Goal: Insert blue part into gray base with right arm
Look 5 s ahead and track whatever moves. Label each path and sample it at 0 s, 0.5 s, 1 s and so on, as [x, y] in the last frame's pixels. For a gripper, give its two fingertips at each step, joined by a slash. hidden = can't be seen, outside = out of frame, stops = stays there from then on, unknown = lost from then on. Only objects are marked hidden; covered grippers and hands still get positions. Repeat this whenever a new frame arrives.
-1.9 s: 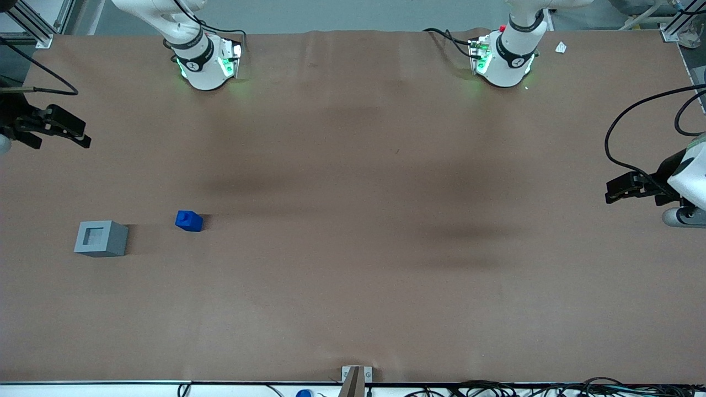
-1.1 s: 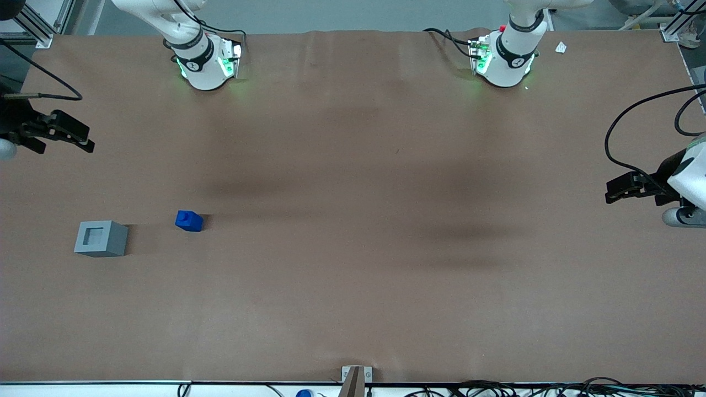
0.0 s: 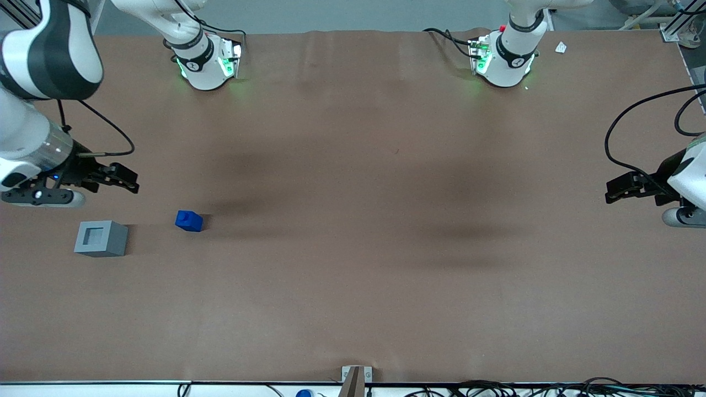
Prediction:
blue part: [189, 221] [189, 221] [189, 221] [189, 221] [189, 221] [189, 221] [186, 221] [172, 221] [132, 221] [94, 222] [74, 226]
gripper: [99, 189]/[136, 190] [126, 202]/[156, 203] [147, 217]/[174, 217] [160, 219]/[185, 220] [170, 222]/[192, 223] [175, 220]/[195, 220] [178, 220]/[193, 221] [165, 219]/[181, 220] [124, 218]/[141, 219] [70, 219]/[88, 221] [59, 225]/[77, 226]

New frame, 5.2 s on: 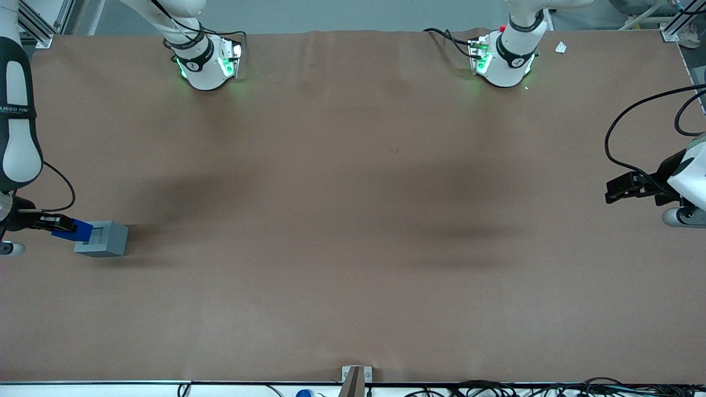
gripper: [59, 228]/[76, 229] [64, 230]/[81, 229] [63, 232]/[81, 232] [64, 232]/[81, 232] [67, 233]/[84, 232] [68, 232]/[85, 232] [69, 233]/[86, 232] [71, 233]/[87, 232] [71, 233]/[87, 232] [72, 233]/[89, 233] [63, 233]/[94, 232]

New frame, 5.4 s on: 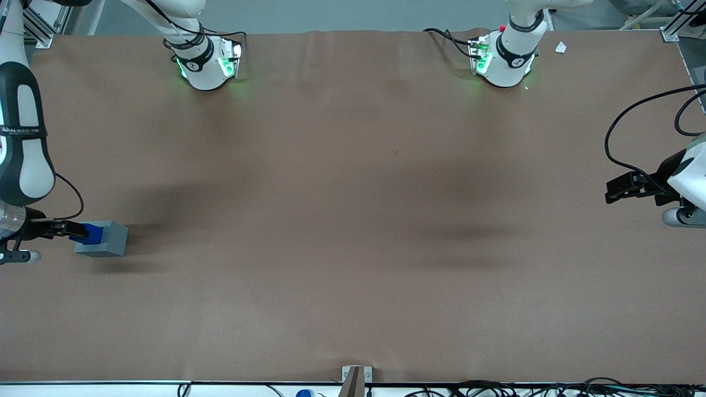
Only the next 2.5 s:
gripper: [55, 235]/[87, 235] [39, 214]/[73, 215] [18, 194]/[57, 195] [15, 173]/[57, 174] [22, 147]/[66, 148] [37, 132]/[80, 133]

